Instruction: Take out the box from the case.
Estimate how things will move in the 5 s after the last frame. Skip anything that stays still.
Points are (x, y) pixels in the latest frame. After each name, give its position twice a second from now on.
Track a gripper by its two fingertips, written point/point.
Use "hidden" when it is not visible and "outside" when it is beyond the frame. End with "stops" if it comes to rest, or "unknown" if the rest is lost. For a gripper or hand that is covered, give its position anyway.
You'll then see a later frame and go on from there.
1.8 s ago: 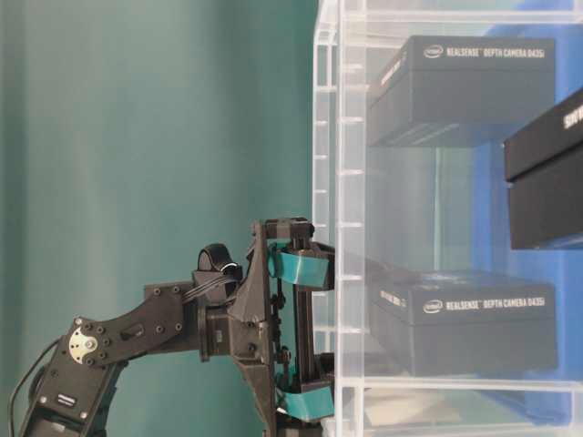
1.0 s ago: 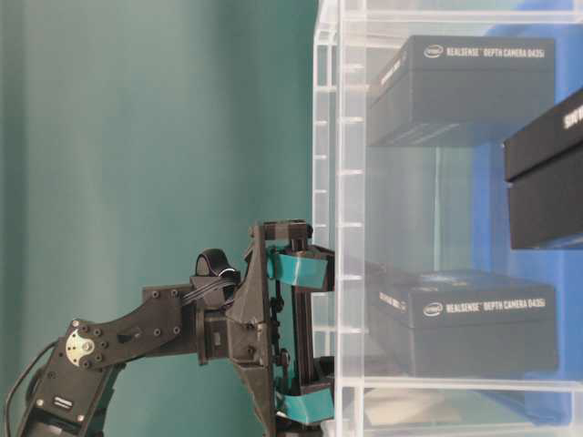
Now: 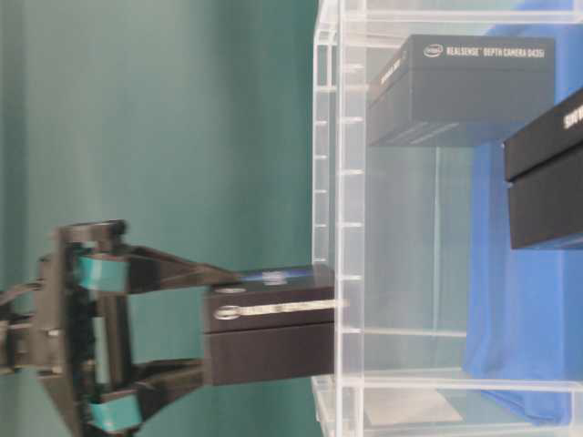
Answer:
black RealSense camera box: (276, 324) (161, 331) (149, 333) (150, 333) (150, 333) (149, 333) (143, 348) (129, 376) (131, 393) (221, 396) (444, 400)
robot's left gripper: (242, 348)/(236, 282) (138, 357)/(129, 290) (123, 358)/(112, 289) (124, 359)/(114, 290) (123, 358)/(113, 290) (123, 358)/(113, 290) (117, 364)/(106, 290) (80, 420)/(66, 319) outside/(15, 370) outside/(120, 369) outside/(364, 376)

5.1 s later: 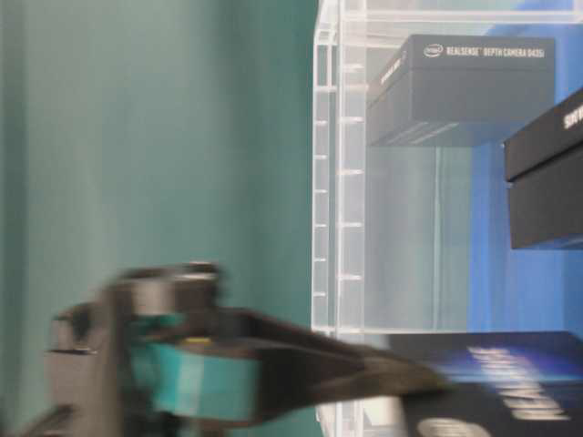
black RealSense camera box: (499, 401) (528, 400) (558, 399) (559, 396) (560, 381) stops
robot's left gripper: outside/(411, 383) outside/(569, 381) outside/(577, 388) outside outside outside outside/(372, 352) outside/(149, 352) outside/(167, 431) outside outside

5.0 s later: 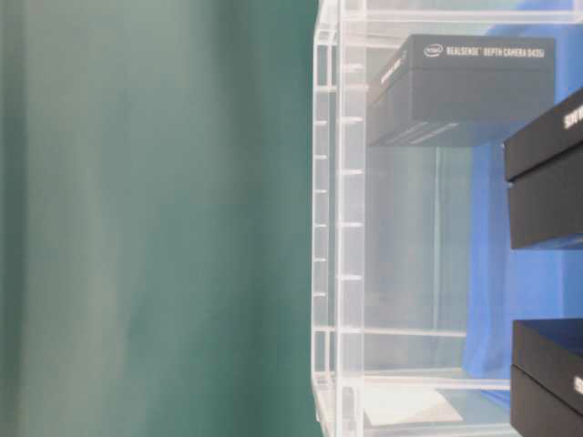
robot's right gripper: outside outside outside outside outside outside (269, 47)/outside (275, 144)/(285, 45) (281, 149)/(291, 50) stops

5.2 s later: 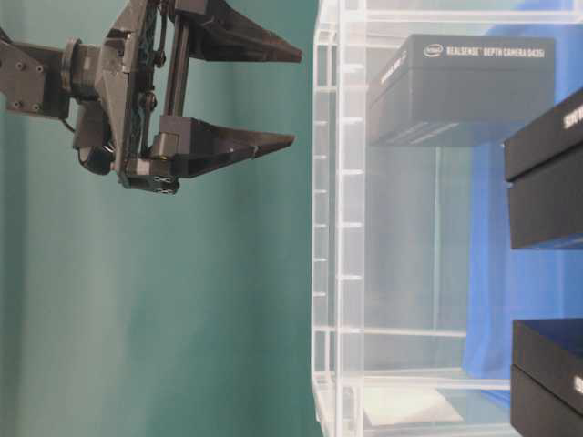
black RealSense camera box: (462, 92) (462, 92) (462, 92) (462, 92) (462, 92) (462, 93) (396, 83) (330, 73) (264, 64) (235, 61) (223, 60)
robot's right gripper: (281, 149)/(291, 50) (314, 148)/(322, 50) (361, 152)/(366, 54) (401, 158)/(402, 61) (412, 162)/(413, 66) (412, 142)/(414, 70) (407, 131)/(406, 58) (311, 121)/(310, 48) (222, 115)/(219, 41) (178, 110)/(175, 36) (178, 109)/(175, 36)

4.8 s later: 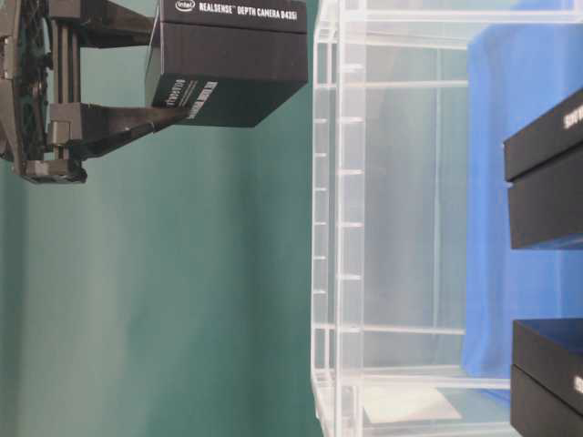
black RealSense camera box: (223, 60) (223, 60) (223, 60) (191, 39) (158, 18) (135, 2) (283, 1) (432, 1) (553, 0) (560, 1) (563, 4)
robot's right gripper: (178, 109)/(175, 36) (179, 109)/(176, 36) (178, 110)/(175, 36) (154, 81)/outside (115, 24)/outside outside outside outside outside outside outside

